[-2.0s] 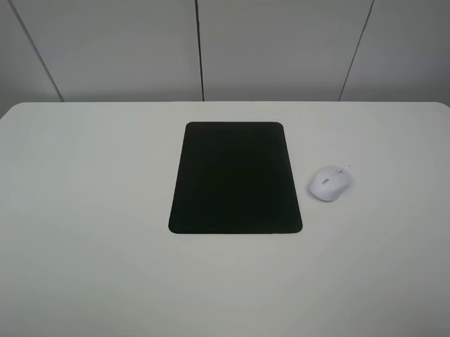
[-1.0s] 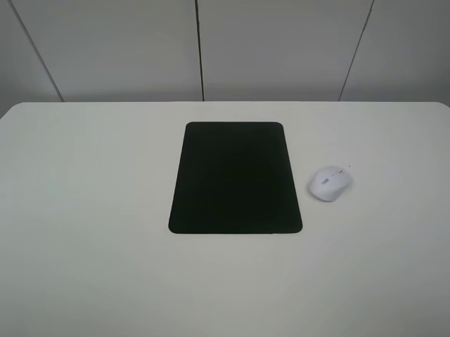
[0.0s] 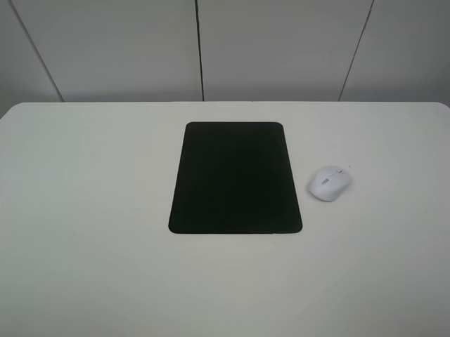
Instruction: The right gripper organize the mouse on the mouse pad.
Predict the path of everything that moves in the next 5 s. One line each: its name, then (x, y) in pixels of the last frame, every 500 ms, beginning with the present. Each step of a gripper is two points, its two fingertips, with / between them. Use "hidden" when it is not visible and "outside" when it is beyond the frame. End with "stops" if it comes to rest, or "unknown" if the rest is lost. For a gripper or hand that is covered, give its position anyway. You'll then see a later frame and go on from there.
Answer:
black robot gripper: outside outside (369, 149)/(430, 164) (323, 148)/(371, 167) (310, 155)/(352, 177) (311, 163)/(351, 185) (307, 173)/(346, 195) (306, 177)/(343, 198) (305, 177)/(343, 199) (306, 178)/(342, 199) (307, 181)/(340, 199)

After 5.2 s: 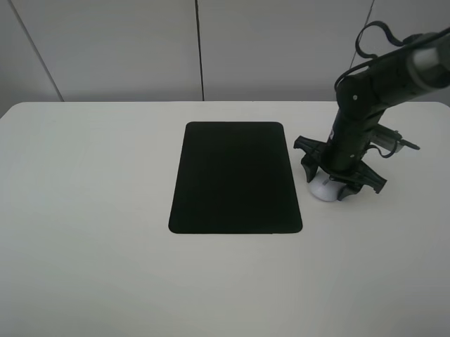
white computer mouse: (330, 183) (331, 181) (335, 166) (293, 150) (256, 146) (236, 158) (236, 162) stops
black robot gripper: (308, 182)/(339, 199) (309, 180)/(341, 197) (314, 167)/(350, 180) (274, 154)/(309, 160) (239, 153)/(272, 154) (220, 166)/(253, 164) (219, 170)/(252, 168) (219, 171)/(252, 168) (214, 172)/(256, 168) (206, 153)/(256, 150) (230, 144)/(281, 141)

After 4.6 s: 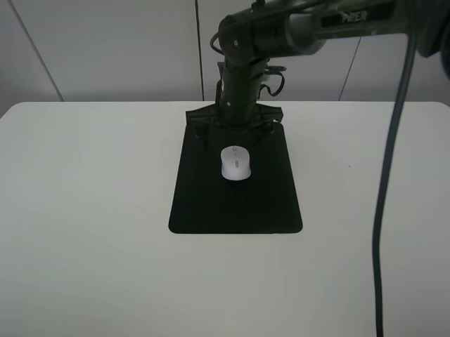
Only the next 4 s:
black robot gripper: (205, 146)/(255, 143) (240, 144)/(291, 142) (353, 160)/(404, 161) outside outside outside outside outside outside

